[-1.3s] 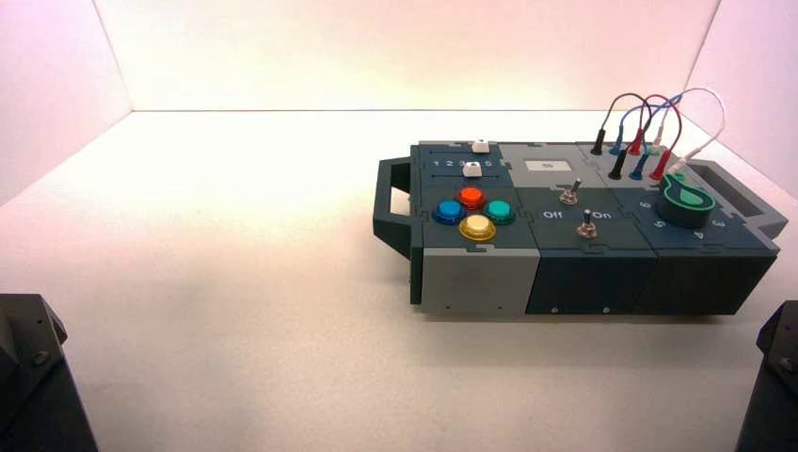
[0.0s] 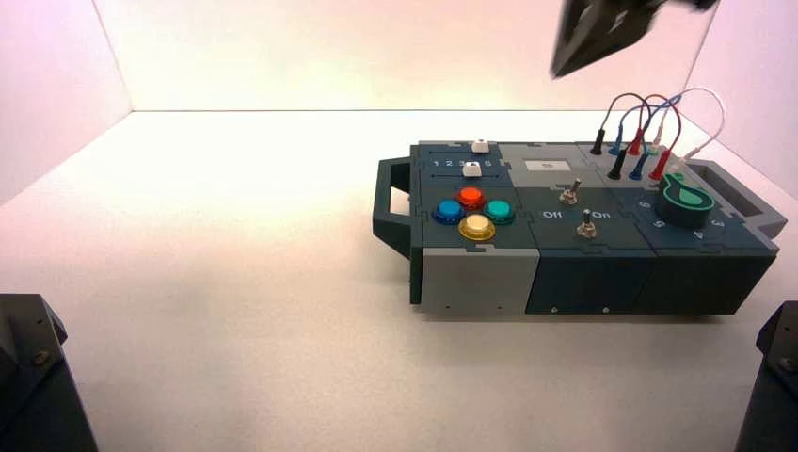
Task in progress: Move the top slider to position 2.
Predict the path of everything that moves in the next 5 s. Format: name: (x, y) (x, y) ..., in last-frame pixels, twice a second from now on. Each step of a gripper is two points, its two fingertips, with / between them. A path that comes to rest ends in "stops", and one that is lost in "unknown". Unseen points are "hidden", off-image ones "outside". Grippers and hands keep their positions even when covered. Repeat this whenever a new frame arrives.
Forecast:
white slider knob: (480, 146) (480, 146) (480, 146) (480, 146) (474, 146) (468, 146) (462, 146) (457, 146) (454, 146) (447, 146) (444, 146)
black robot gripper: (552, 76)/(556, 77) (520, 116)/(524, 117) (501, 134)/(505, 134) (493, 143)/(497, 143) (483, 148)/(487, 148) (477, 151)/(480, 151) (471, 152)/(475, 152) (466, 152)/(470, 152) (463, 152)/(466, 152) (457, 152)/(460, 152) (454, 152)/(458, 152)

